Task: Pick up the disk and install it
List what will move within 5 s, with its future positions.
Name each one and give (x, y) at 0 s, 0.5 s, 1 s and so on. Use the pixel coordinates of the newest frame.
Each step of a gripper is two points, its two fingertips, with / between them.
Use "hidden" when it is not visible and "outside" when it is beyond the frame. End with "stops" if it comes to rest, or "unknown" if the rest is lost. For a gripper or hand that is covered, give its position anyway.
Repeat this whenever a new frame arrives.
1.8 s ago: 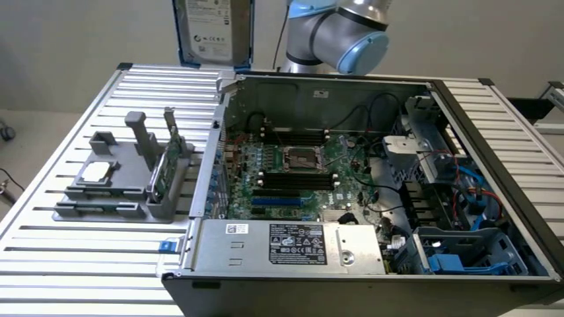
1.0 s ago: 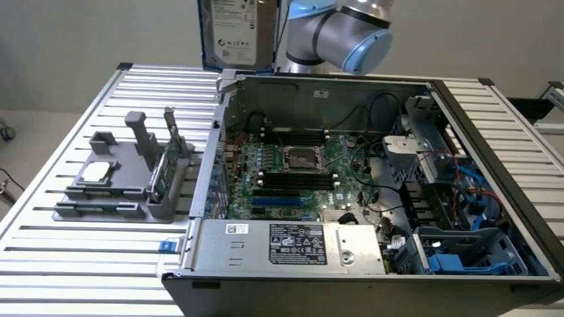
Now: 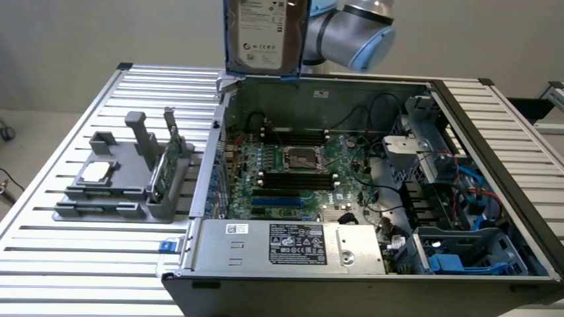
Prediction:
hard disk in blue caddy: (266, 17) (284, 20) (301, 24) (318, 27) (335, 31) (351, 36) (366, 41) (379, 45) (390, 49) (398, 53) (407, 57)
gripper: outside/(243, 6) (259, 3)/(259, 10) (277, 8)/(277, 15) (295, 12)/(296, 19) (313, 16)/(315, 24) (329, 21)/(332, 29) (342, 25)/(346, 34) (354, 29)/(358, 38) (365, 32)/(370, 41) (377, 33)/(382, 44) (384, 38)/(390, 48)

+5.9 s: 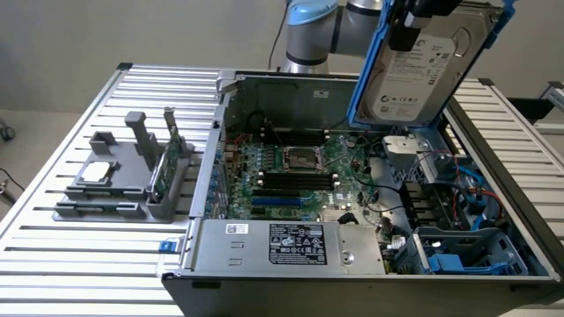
hard disk in blue caddy: (423, 64) (436, 73) (450, 81) (468, 92) (486, 103) (501, 115) (513, 129) (525, 142) (538, 155) (546, 166) (541, 175)
gripper: (394, 50)/(400, 62) (403, 59)/(411, 72) (416, 68)/(424, 82) (430, 78)/(439, 93) (446, 88)/(456, 104) (466, 98)/(478, 116) (478, 115)/(491, 134) (485, 132)/(499, 152) (499, 144)/(513, 164) (509, 154)/(524, 174) (506, 163)/(520, 183)

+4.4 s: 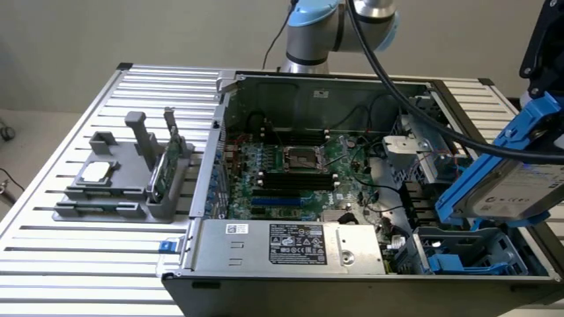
hard disk in blue caddy: (546, 165) (542, 173) (538, 179) (535, 181) (531, 184) (531, 184) (531, 184) (530, 185) (528, 187) (523, 192) (517, 197)
gripper: (508, 152)/(522, 172) (507, 162)/(521, 182) (501, 168)/(514, 188) (497, 171)/(510, 192) (497, 171)/(510, 192) (497, 171)/(510, 192) (497, 171)/(510, 192) (497, 172)/(510, 192) (495, 174)/(507, 195) (493, 176)/(505, 197) (487, 181)/(498, 201)

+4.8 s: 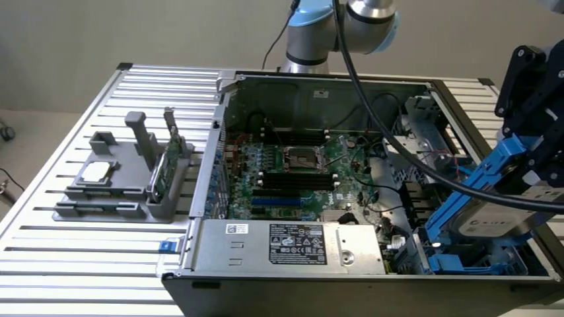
hard disk in blue caddy: (519, 195) (514, 200) (509, 204) (506, 206) (503, 209) (500, 211) (497, 213) (493, 217) (489, 221) (486, 225) (482, 229)
gripper: (489, 179)/(500, 200) (484, 184)/(495, 204) (481, 188)/(491, 208) (478, 191)/(488, 210) (475, 192)/(484, 211) (471, 192)/(480, 211) (467, 194)/(476, 213) (463, 197)/(472, 216) (459, 202)/(468, 220) (455, 206)/(463, 224) (451, 210)/(459, 228)

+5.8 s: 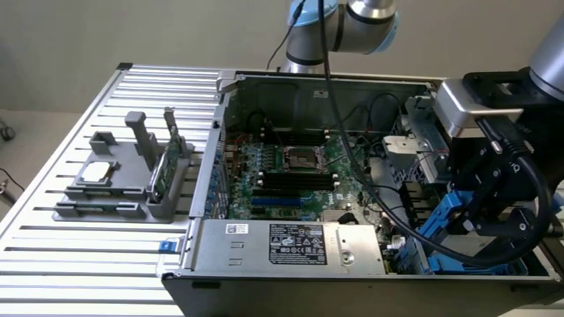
hard disk in blue caddy: (476, 236) (472, 241) (468, 245) (464, 250) (459, 257) stops
gripper: (445, 217)/(452, 234) (441, 221)/(448, 238) (437, 225)/(444, 242) (434, 228)/(441, 245) (431, 229)/(439, 251) (429, 224)/(440, 251) (434, 222)/(445, 249) (442, 220)/(454, 247) (450, 221)/(460, 241) (457, 227)/(459, 231) (457, 226)/(458, 227)

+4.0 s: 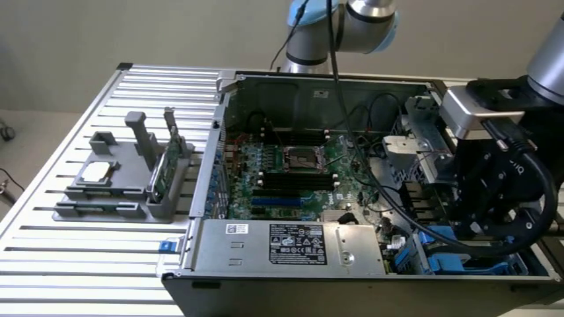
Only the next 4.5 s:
gripper: (450, 221)/(460, 241) (457, 227)/(459, 231) (457, 226)/(458, 227) (460, 227)/(461, 228) (460, 231)/(460, 232) (459, 235)/(459, 236) (460, 238)/(460, 238) stops

